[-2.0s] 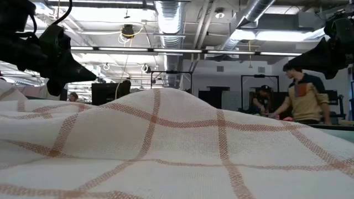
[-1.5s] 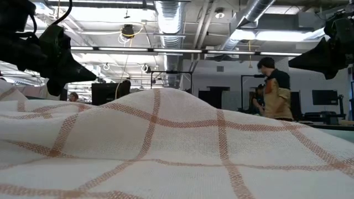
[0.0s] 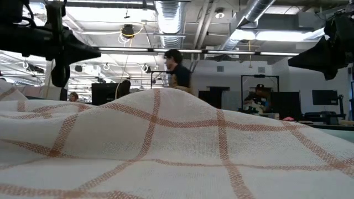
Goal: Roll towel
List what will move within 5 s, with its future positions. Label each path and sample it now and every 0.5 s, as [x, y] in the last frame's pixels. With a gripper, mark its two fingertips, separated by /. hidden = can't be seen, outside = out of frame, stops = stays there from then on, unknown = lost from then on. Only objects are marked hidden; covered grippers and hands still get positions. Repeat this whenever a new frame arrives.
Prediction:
white checked towel: [166, 148] [166, 148] [166, 148] [166, 148] [166, 148] [166, 148] [165, 146] [171, 125] [196, 85] [147, 93] [136, 93]
left gripper: [101, 53]/[101, 56] [97, 0]/[96, 0] outside [66, 56]/[63, 55] [65, 108]/[62, 105] [68, 115]/[65, 112] [86, 104]/[83, 103] [140, 50]/[138, 50] outside outside outside
right gripper: [288, 61]/[289, 65] [285, 36]/[285, 40] [279, 14]/[276, 25] [268, 33]/[266, 48] [264, 31]/[262, 48] [262, 31]/[261, 49] [259, 30]/[259, 47] [251, 17]/[251, 34] [241, 18]/[244, 33] [242, 66]/[248, 80] [214, 88]/[220, 98]

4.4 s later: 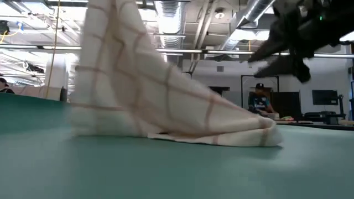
white checked towel: [149, 93] [138, 93] [127, 94] [123, 94] [122, 94] [131, 86] [166, 71] [210, 68] [230, 80] [232, 76] [233, 68]
left gripper: outside outside outside outside outside outside outside outside [155, 22]/[150, 0] [185, 84]/[192, 76] [196, 106]/[206, 108]
right gripper: [248, 61]/[254, 76] [219, 84]/[226, 94] [191, 106]/[198, 112] [181, 116]/[188, 120] [187, 119]/[190, 121] [187, 91]/[189, 92] [180, 46]/[183, 48] outside [225, 9]/[226, 11] [227, 1]/[228, 3] outside

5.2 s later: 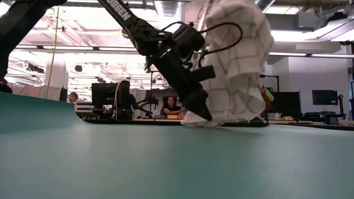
white checked towel: [233, 65] [244, 64] [242, 63] [244, 60] [246, 58] [244, 58] [245, 64] [248, 72] stops
left gripper: [200, 115]/[212, 120] [205, 109]/[218, 113] [209, 111]/[223, 113] [211, 116]/[224, 118] [215, 117]/[228, 117] [214, 117]/[221, 118] [185, 71]/[190, 71] [151, 15]/[154, 13] [176, 58]/[182, 51] [201, 102]/[211, 88] [198, 108]/[206, 100]

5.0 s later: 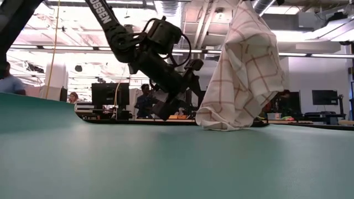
white checked towel: [246, 72] [246, 72] [246, 72] [244, 72] [246, 78] [233, 74] [209, 60] [185, 47] [177, 38] [178, 32] [182, 28]
left gripper: [198, 108]/[206, 100] [203, 108]/[210, 96] [214, 114]/[220, 102] [208, 116]/[211, 109] [204, 91]/[209, 90] [188, 60]/[194, 61] [163, 35]/[168, 35] [138, 10]/[142, 10] outside outside [127, 4]/[129, 2]
right gripper: [241, 0]/[242, 1] [241, 0]/[242, 1] [241, 0]/[242, 1] [241, 0]/[242, 0] [247, 8]/[248, 9] outside outside outside outside outside outside

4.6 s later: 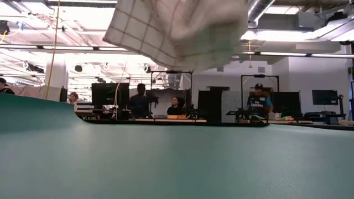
white checked towel: [180, 30] [183, 28] [177, 26] [172, 30] [187, 40] [181, 37] [176, 24] [172, 19] [170, 22] [161, 15] [180, 25]
left gripper: outside [127, 4]/[129, 2] [130, 1]/[133, 1] outside [126, 17]/[129, 15] [126, 12]/[129, 10] outside outside outside outside outside

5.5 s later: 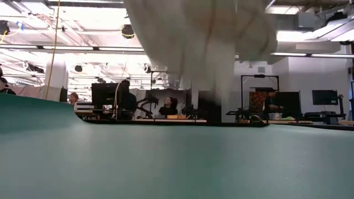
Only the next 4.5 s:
white checked towel: [199, 34] [187, 74] [173, 104] [153, 98] [145, 96] [145, 97] [145, 98] [155, 95] [172, 74] [177, 65]
left gripper: outside outside [99, 57]/[101, 55] [111, 32]/[114, 31] [116, 25]/[118, 23] [116, 29]/[118, 27] [116, 31]/[118, 29] [117, 29]/[120, 27] outside outside
right gripper: outside outside [237, 69]/[240, 70] [230, 66]/[235, 69] [220, 79]/[226, 83] [207, 104]/[214, 107] [200, 120]/[205, 122] [202, 82]/[204, 83] [220, 26]/[222, 27] [232, 4]/[234, 6]

